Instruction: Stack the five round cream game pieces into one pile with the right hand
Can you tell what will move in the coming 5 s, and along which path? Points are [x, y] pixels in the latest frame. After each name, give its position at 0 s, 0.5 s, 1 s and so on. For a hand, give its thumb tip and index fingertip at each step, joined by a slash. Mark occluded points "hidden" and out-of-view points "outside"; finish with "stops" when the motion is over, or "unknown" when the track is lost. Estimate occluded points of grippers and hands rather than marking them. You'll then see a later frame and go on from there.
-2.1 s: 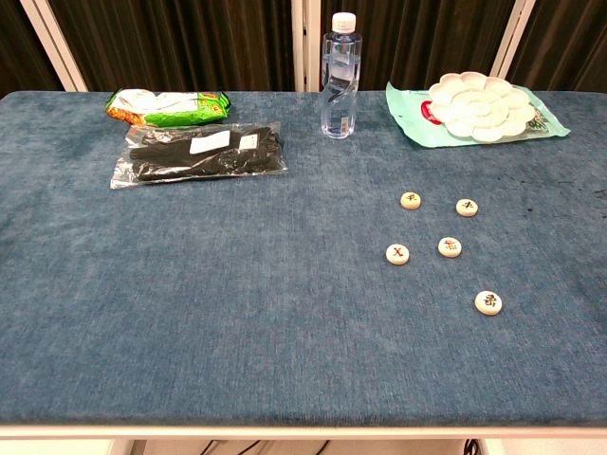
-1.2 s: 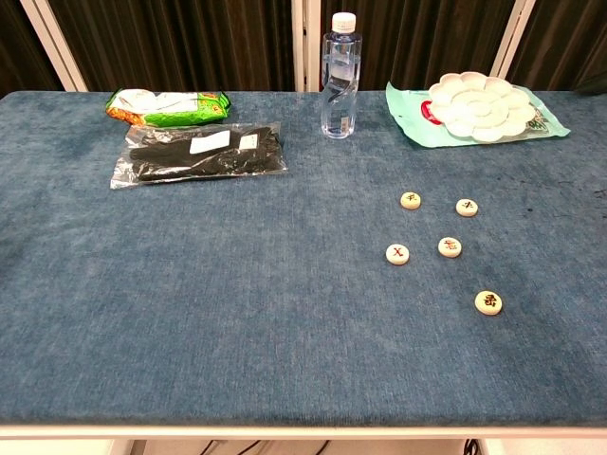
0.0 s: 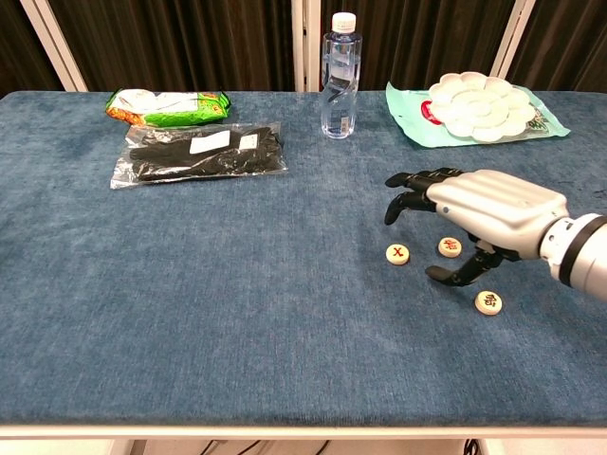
cream game piece with red X: [397, 254] [397, 254] [397, 254] [399, 253] [437, 222] [459, 239] [453, 241] stops
right robot hand: [428, 271]/[388, 222] [414, 271]/[387, 239] [412, 268]/[392, 244] [408, 263]/[393, 244] [446, 232]/[430, 211] [468, 248]/[452, 229] [462, 249]/[447, 231] [459, 252]/[445, 233] [472, 250]/[442, 216] [494, 260]/[446, 210] [516, 312]/[465, 269]

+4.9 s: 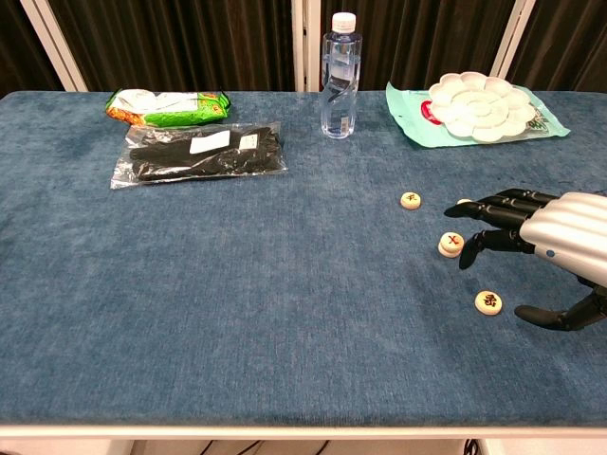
cream game piece with dense black character: [487, 302] [487, 302] [490, 304] [489, 283] [483, 238] [469, 230] [461, 235] stops
right robot hand: [517, 311]/[464, 266] [511, 316]/[471, 280] [504, 316]/[479, 291] [500, 294]/[480, 273] [494, 248]/[474, 226] [478, 240]/[460, 219] [470, 245]/[453, 225] [467, 247]/[447, 223] [464, 235]/[432, 198] [456, 183]/[426, 142] [432, 197]/[409, 169]

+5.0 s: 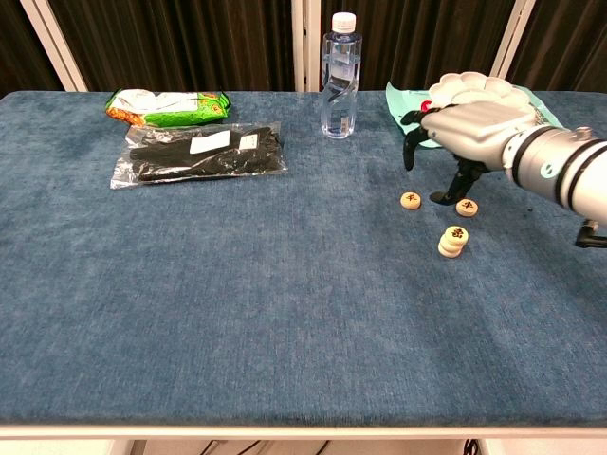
cream game piece with black character: [410, 200] [410, 200] [410, 200] [409, 194] [451, 176] [464, 218] [461, 226] stops
right robot hand: [432, 197]/[409, 169] [424, 209]/[406, 187] [418, 209]/[407, 191] [416, 203]/[405, 185] [459, 185]/[444, 166] [474, 226]/[457, 208] [471, 234]/[454, 217] [470, 238]/[448, 219] [479, 223]/[449, 196] [500, 211]/[462, 168] [486, 217]/[459, 183]

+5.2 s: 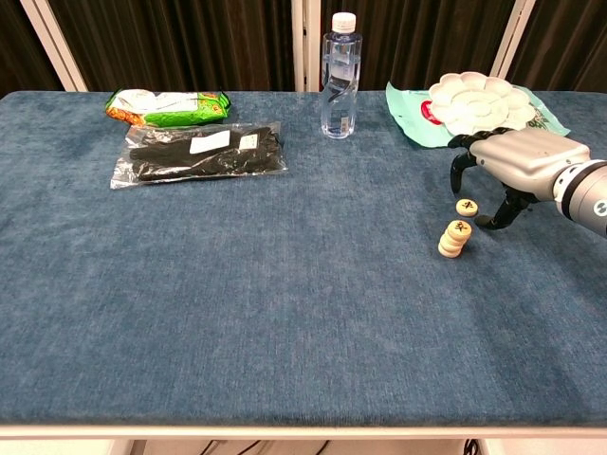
cream game piece with black character: [467, 208] [467, 208] [468, 207] [467, 185] [469, 208] [464, 221] stops
right robot hand: [477, 220]/[456, 192] [476, 220]/[461, 198] [473, 218]/[462, 198] [473, 195]/[460, 175] [477, 218]/[460, 198] [473, 231]/[454, 211] [472, 233]/[453, 213] [474, 233]/[449, 209] [491, 206]/[451, 194] [514, 177]/[468, 199] [511, 193]/[472, 220]

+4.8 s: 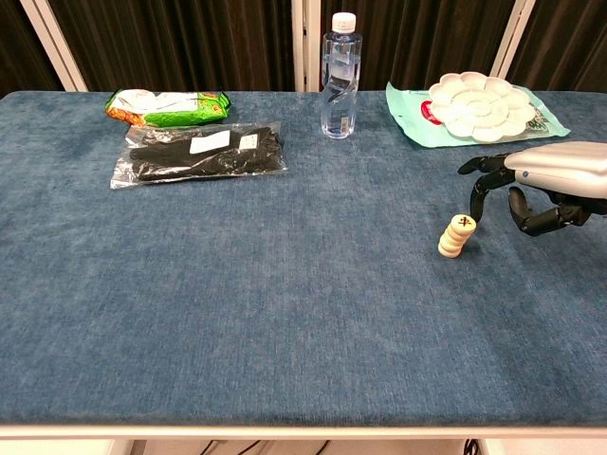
right robot hand: [515, 190]/[475, 220] [505, 198]/[467, 219] [498, 200]/[461, 218] [496, 200]/[459, 218] [496, 200]/[459, 218] [497, 186]/[458, 212] [476, 162]/[430, 201] [479, 210]/[454, 251] [474, 222]/[454, 261] stops

